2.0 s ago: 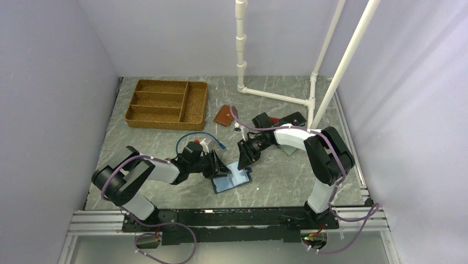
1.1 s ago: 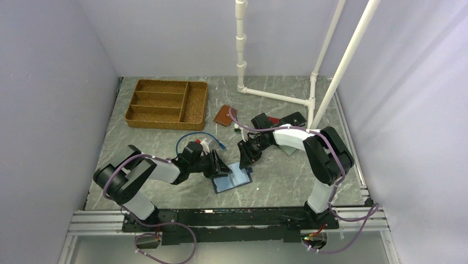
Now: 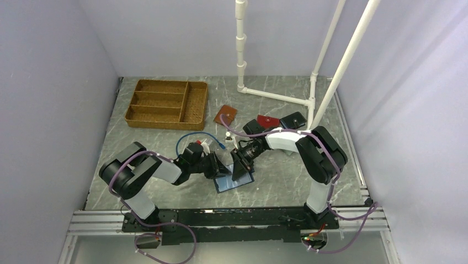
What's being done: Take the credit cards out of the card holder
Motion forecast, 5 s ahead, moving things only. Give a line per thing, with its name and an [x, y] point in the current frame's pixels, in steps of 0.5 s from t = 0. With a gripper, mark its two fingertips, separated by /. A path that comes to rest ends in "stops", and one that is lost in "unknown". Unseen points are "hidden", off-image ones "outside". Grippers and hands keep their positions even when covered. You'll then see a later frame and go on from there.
robot's left gripper: [230, 174]/[231, 173] [229, 174]/[230, 174] [229, 174]/[230, 174] [231, 174]/[232, 173] [227, 174]/[229, 172] [220, 160]/[223, 160] [230, 173]/[232, 173] stops
robot's right gripper: [232, 179]/[234, 177] [241, 167]/[243, 164] [241, 169]/[244, 166] [239, 171]/[241, 169] [238, 171]/[241, 170] [239, 171]/[241, 170] [240, 170]/[241, 169] [243, 168]/[245, 166] [242, 168]/[243, 167] [241, 168]/[243, 167] [238, 171]/[239, 171]

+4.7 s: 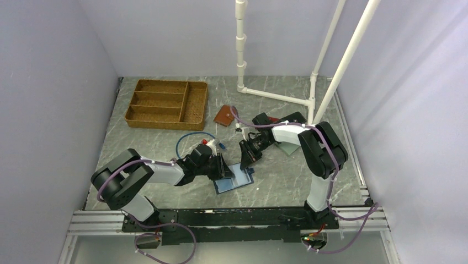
robot's left gripper: [231, 176]/[234, 175] [232, 176]/[235, 175] [230, 175]/[234, 173] [223, 171]/[229, 170] [226, 175]/[232, 173] [231, 175]/[237, 173] stops

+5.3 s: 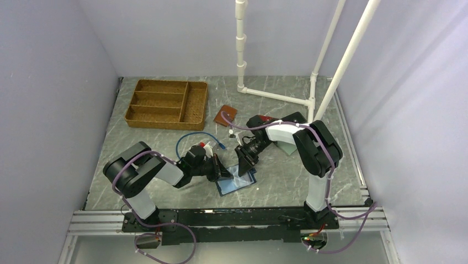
robot's left gripper: [233, 176]/[233, 176] [229, 176]/[233, 174] [219, 176]/[226, 172] [208, 168]/[214, 166] [212, 169]/[218, 168] [222, 174]/[226, 172] [226, 177]/[229, 175] [231, 173]/[232, 172] [230, 166]/[232, 165] stops
robot's right gripper: [239, 176]/[240, 174] [236, 176]/[237, 175] [230, 180]/[231, 178] [223, 189]/[225, 185] [224, 187]/[225, 182] [237, 170]/[238, 168] [239, 170]/[240, 168] [241, 170]/[242, 168] stops

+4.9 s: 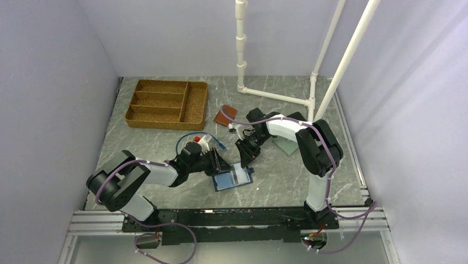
robot's left gripper: [230, 170]/[233, 168] [230, 172]/[233, 170] [228, 173]/[232, 172] [229, 174]/[232, 172] [230, 173]/[231, 173] [229, 173]/[229, 173] [227, 175]/[227, 175] [225, 176]/[225, 176] [223, 178]/[223, 178] [222, 179]/[224, 178] [226, 180]/[228, 178]

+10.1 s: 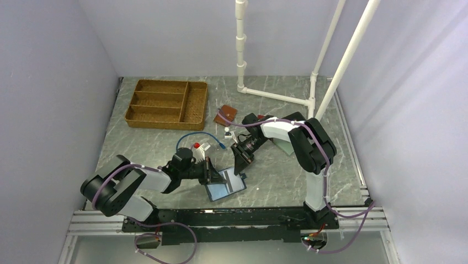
robot's right gripper: [234, 174]/[235, 173] [234, 174]/[235, 173] [235, 172]/[235, 172] [236, 170]/[236, 170] [237, 171]/[237, 171] [238, 171]/[238, 171] [238, 171]/[238, 171] [238, 172]/[238, 172] [238, 172]/[238, 172] [237, 174]/[239, 173] [240, 171]/[243, 167]

